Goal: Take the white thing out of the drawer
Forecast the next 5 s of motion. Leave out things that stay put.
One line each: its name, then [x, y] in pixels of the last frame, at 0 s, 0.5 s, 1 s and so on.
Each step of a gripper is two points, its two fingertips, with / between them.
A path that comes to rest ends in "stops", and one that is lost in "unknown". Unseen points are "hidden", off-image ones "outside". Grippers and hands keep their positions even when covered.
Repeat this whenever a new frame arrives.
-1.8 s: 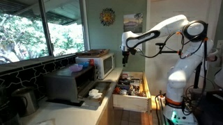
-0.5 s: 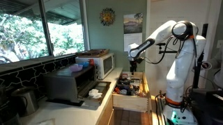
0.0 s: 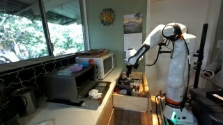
gripper: [130, 73]/[128, 77] [128, 78]/[126, 82] [130, 83]/[128, 86] [129, 83]/[128, 87] [128, 83]/[127, 87] [126, 81]/[125, 84] [128, 84]/[129, 87] [127, 84]/[127, 87] [127, 88]/[127, 90] stops

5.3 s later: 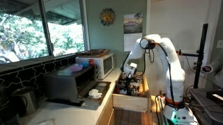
round white plastic utensil: [123, 93] [123, 93] [123, 93] [123, 93] [124, 92] [125, 90] [127, 88] [131, 84] [133, 75] [132, 69] [125, 69]
gripper: [125, 89]/[125, 91] [124, 91]/[124, 91] [124, 91]/[124, 91] [124, 91]/[124, 91] [125, 90]/[125, 91] [126, 87]/[126, 87] [128, 85]/[128, 85] [132, 81]/[132, 81] [135, 67]/[135, 67] [135, 66]/[135, 66] [125, 66]/[125, 66]

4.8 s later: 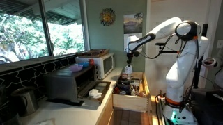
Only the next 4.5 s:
round white plastic utensil: [129, 70] [120, 69] [117, 69] [115, 70] [115, 72] [116, 72] [115, 74] [114, 76] stops
gripper: [129, 66]/[129, 66] [120, 65]/[120, 65] [118, 66]/[118, 66] [115, 66]/[115, 66] [115, 68]/[115, 68] [115, 69]/[115, 69] [114, 71]/[114, 71] [114, 73]/[114, 73] [115, 72]/[112, 73] [114, 66]/[108, 68]

